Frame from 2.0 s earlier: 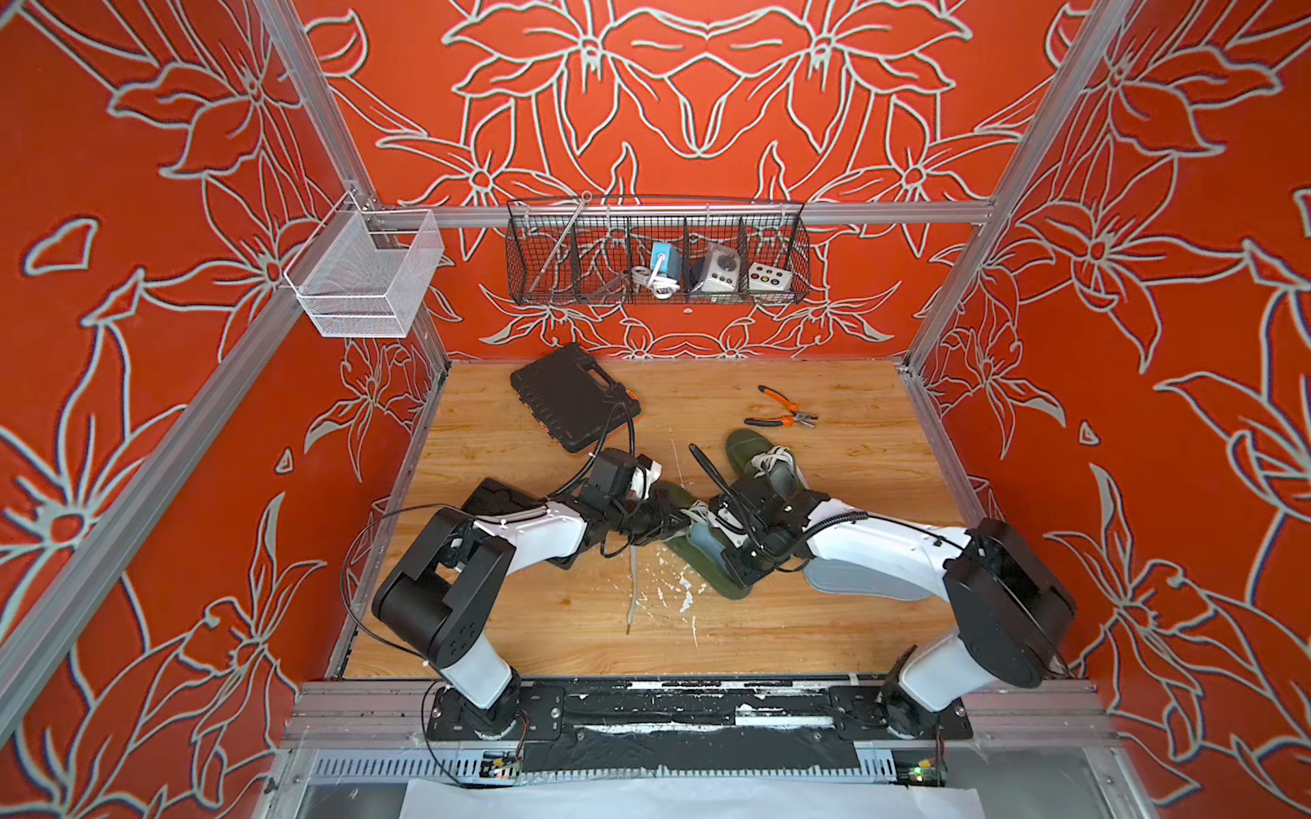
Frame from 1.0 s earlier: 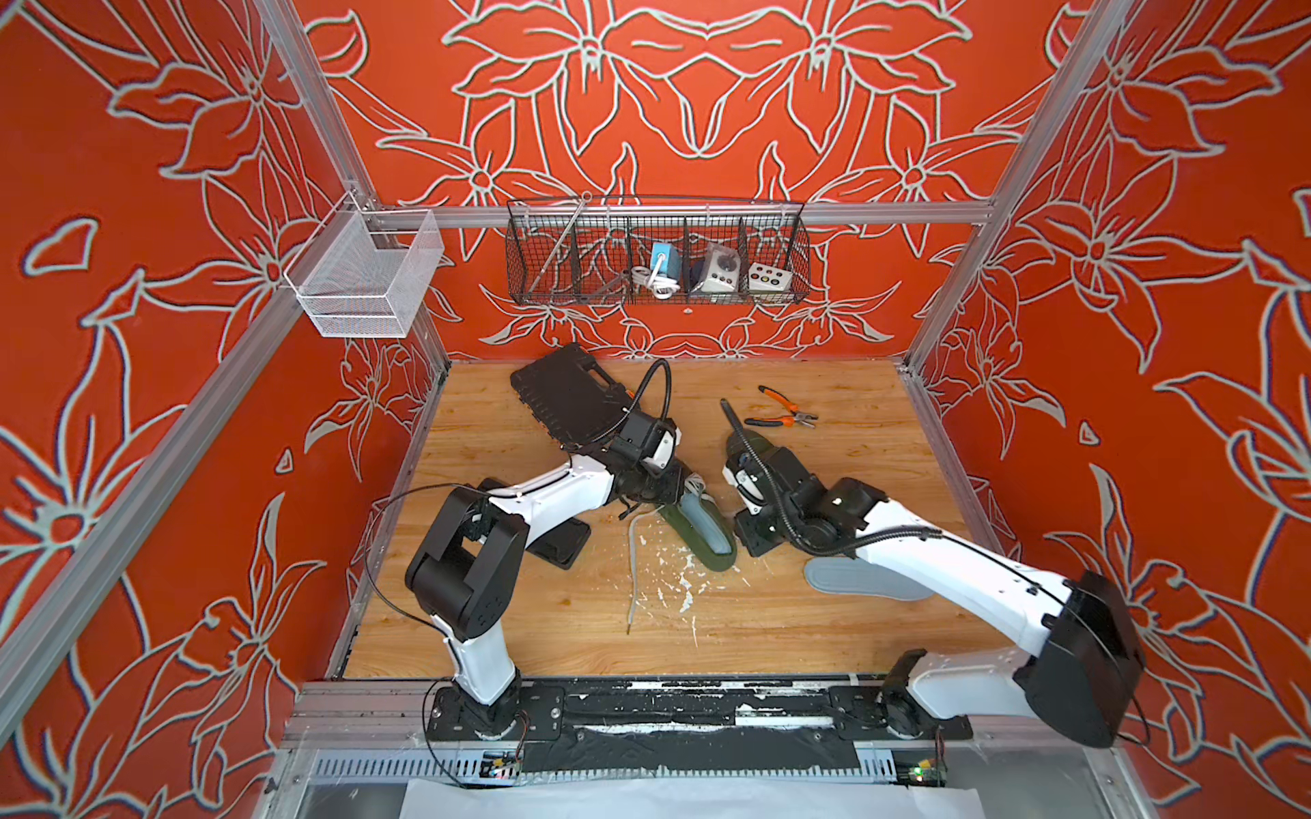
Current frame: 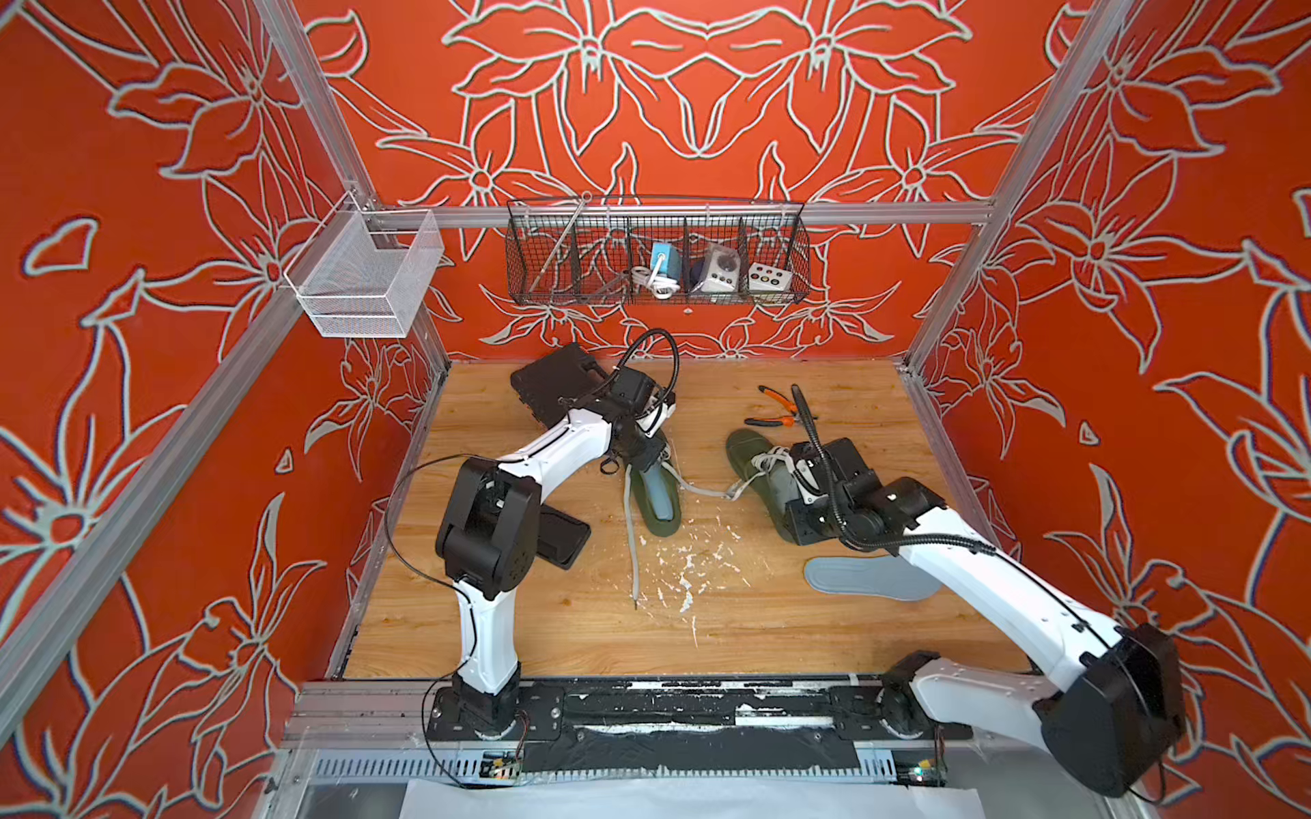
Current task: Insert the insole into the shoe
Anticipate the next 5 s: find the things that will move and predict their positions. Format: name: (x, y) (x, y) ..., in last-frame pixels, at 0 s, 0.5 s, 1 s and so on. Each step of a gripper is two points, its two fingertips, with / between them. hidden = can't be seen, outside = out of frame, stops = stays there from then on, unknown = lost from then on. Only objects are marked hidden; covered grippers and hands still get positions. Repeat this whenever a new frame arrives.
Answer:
light blue insole: (871, 577) (871, 577) (871, 577) (871, 577) (871, 575) (871, 573) (871, 571) (869, 547) (813, 510) (758, 473) (721, 495)
left gripper: (647, 465)/(655, 461) (652, 462)/(670, 453) (694, 476)/(717, 461) (791, 514)/(813, 493) (798, 541)/(820, 521) (805, 567)/(828, 549) (805, 567)/(828, 549) (799, 557)/(819, 541) (748, 532)/(767, 509) (696, 508)/(715, 477) (684, 502)/(705, 473)
right gripper: (789, 524)/(799, 538) (819, 534)/(833, 546) (846, 547)/(862, 561) (866, 563)/(883, 586) (869, 566)/(881, 586) (871, 569)/(879, 586) (871, 567)/(877, 579) (873, 547)/(879, 557) (823, 511)/(828, 519) (774, 475)/(776, 481) (735, 493)/(737, 498)

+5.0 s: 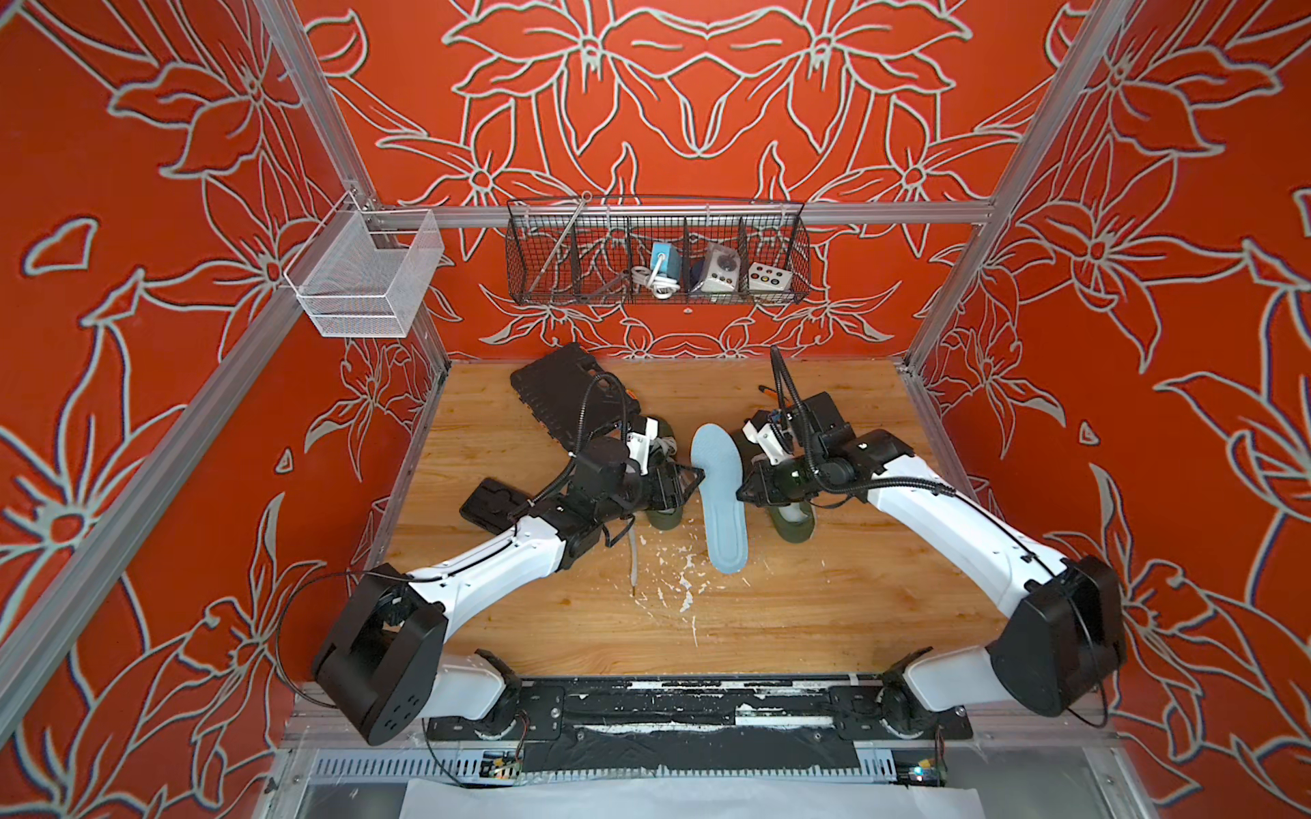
light blue insole: (721, 495) (709, 508) (706, 508) (703, 508) (699, 506) (698, 503) (720, 503) (780, 510) (858, 510) (879, 514) (876, 514)
left gripper: (684, 502)/(705, 473) (682, 502)/(705, 473) (674, 503)/(694, 476) (666, 504)/(684, 479) (658, 503)/(677, 478) (658, 502)/(676, 476) (662, 496)/(680, 467) (674, 481)/(690, 448) (764, 493)/(780, 475) (774, 481)/(791, 467) (774, 486)/(792, 473)
right gripper: (735, 493)/(737, 498) (723, 502)/(725, 508) (711, 506)/(714, 511) (699, 510)/(703, 514) (680, 510)/(685, 516) (679, 512)/(685, 518) (710, 510)/(716, 517) (768, 510)/(774, 518) (840, 508)/(846, 514) (860, 508)/(866, 514) (857, 509)/(864, 515)

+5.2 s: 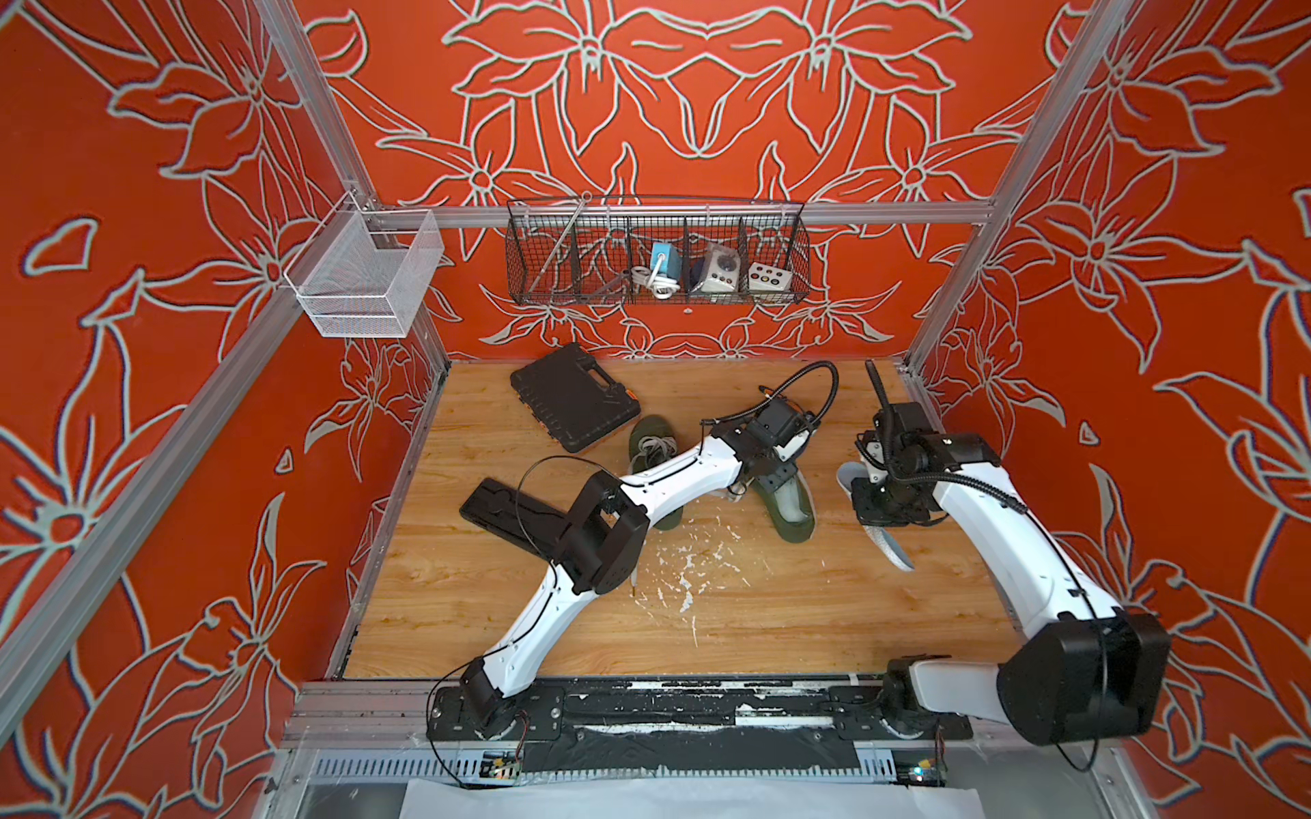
green shoe with white laces: (770, 483) (770, 483) (758, 483) (756, 495) (754, 507) (753, 512) stops
light blue insole: (875, 514) (873, 514) (860, 516) (839, 522) (818, 528) (806, 529) (800, 526) (794, 524) (788, 525) stops
left gripper: (774, 487)/(793, 475) (776, 483)/(787, 475) (754, 467)/(762, 463) (752, 474)/(760, 469) (750, 480)/(757, 475) (749, 484)/(755, 478) stops
right gripper: (856, 510)/(862, 516) (854, 510)/(860, 516) (844, 514)/(850, 520) (821, 517)/(827, 523) (798, 521)/(804, 527) (784, 521)/(790, 527) (777, 519)/(783, 525) (770, 518)/(776, 524) stops

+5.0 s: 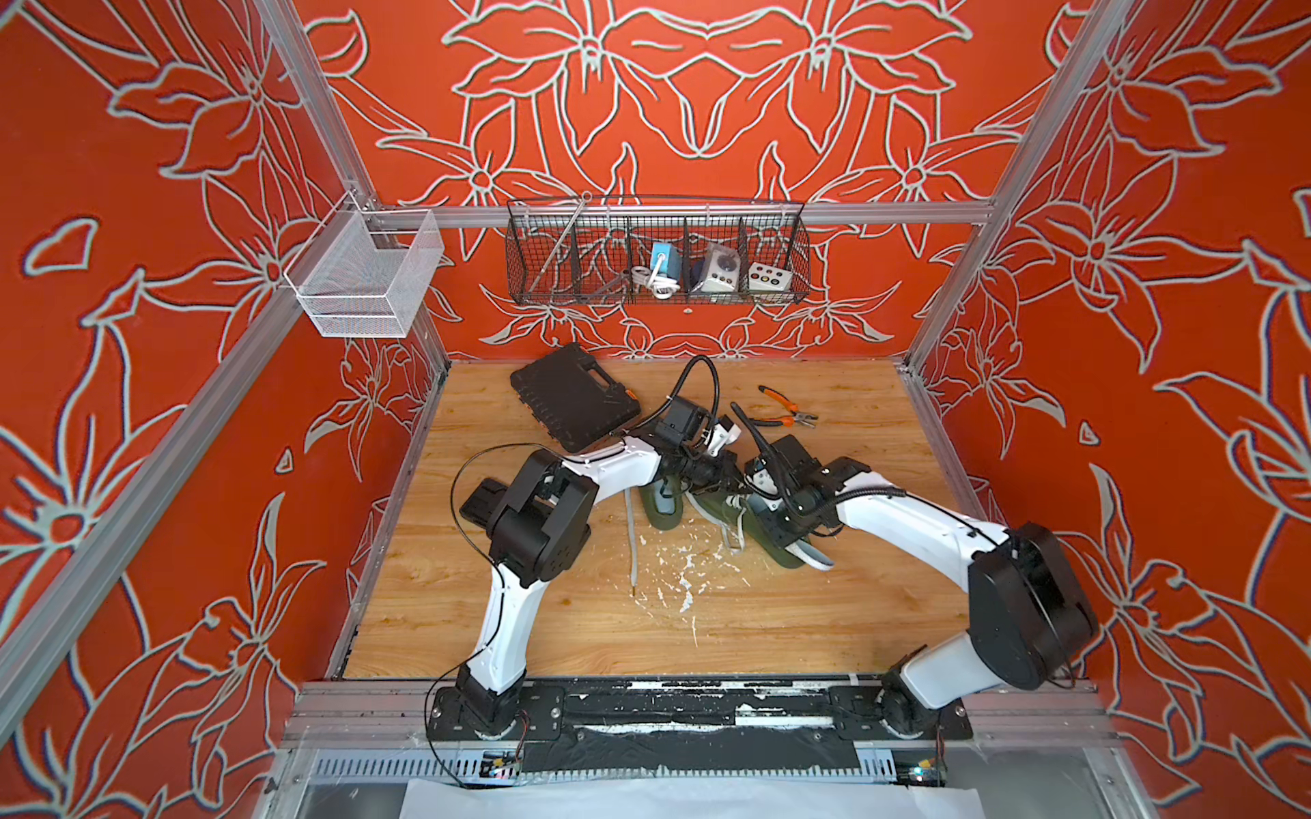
light blue insole: (785, 530) (783, 526) (783, 526) (789, 530) (782, 523) (777, 518) (773, 516) (768, 513) stops
right gripper: (768, 526)/(774, 532) (770, 526)/(776, 532) (768, 524)/(774, 530) (770, 524)/(787, 547) (774, 528)/(792, 556) (777, 529)/(796, 558) (776, 524)/(797, 550) (768, 517)/(790, 540) stops

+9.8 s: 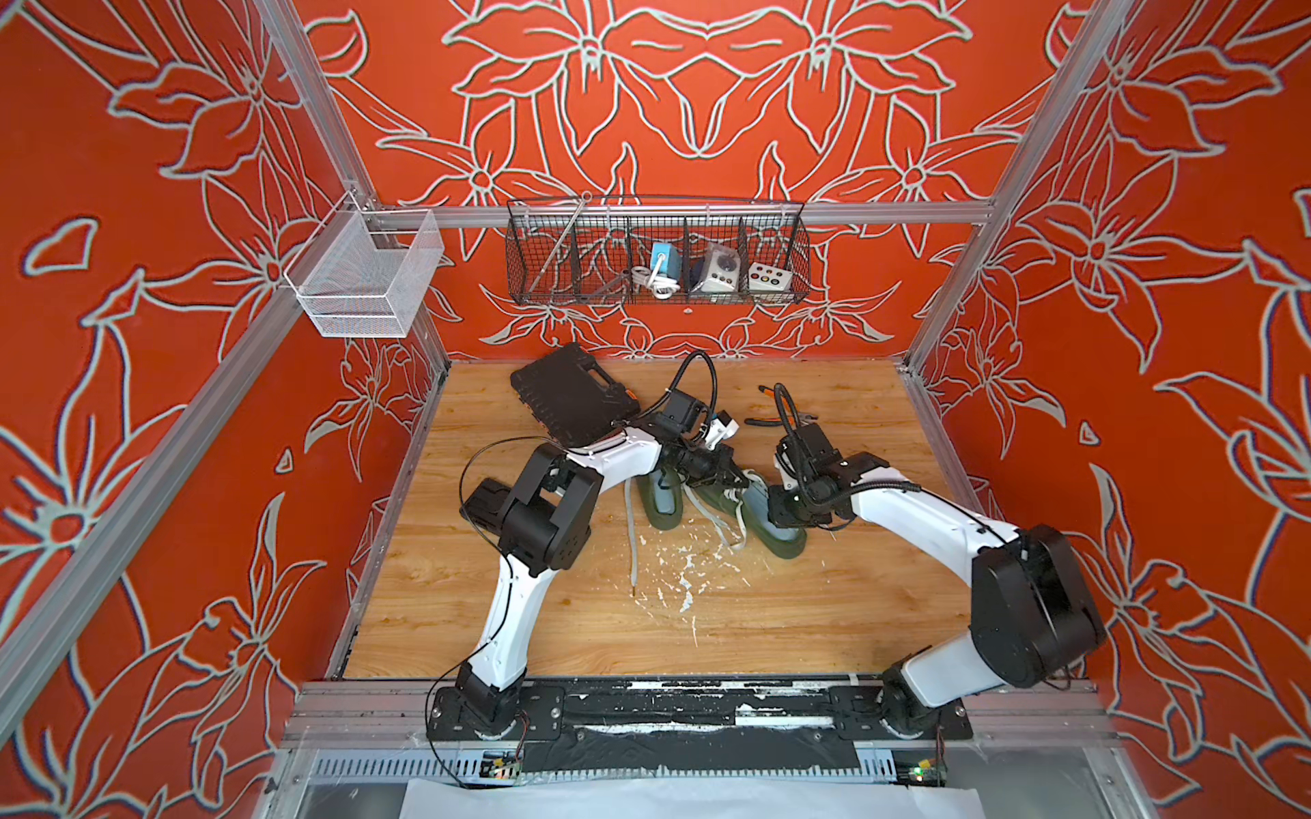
green shoe with white laces: (748, 508) (747, 506) (745, 506) (741, 504) (738, 494) (718, 482) (703, 475) stops
light blue insole: (756, 510) (756, 510) (755, 510) (751, 508) (744, 498) (721, 486) (705, 479) stops
left gripper: (744, 487)/(750, 481) (742, 473)/(751, 467) (710, 448)/(726, 441) (650, 459)/(662, 450) (638, 474)/(652, 464) (637, 475)/(651, 465) (633, 478)/(647, 462) (620, 485)/(633, 455) (535, 487)/(581, 477) (501, 494)/(557, 492) (499, 486)/(554, 485)
right gripper: (770, 506)/(778, 524) (769, 499)/(778, 518) (763, 496)/(773, 515) (758, 488)/(767, 505) (756, 480)/(760, 498) (737, 472)/(738, 491) (736, 467)/(736, 488) (774, 467)/(774, 497) (833, 467)/(897, 489) (857, 483)/(945, 500) (850, 478)/(933, 492)

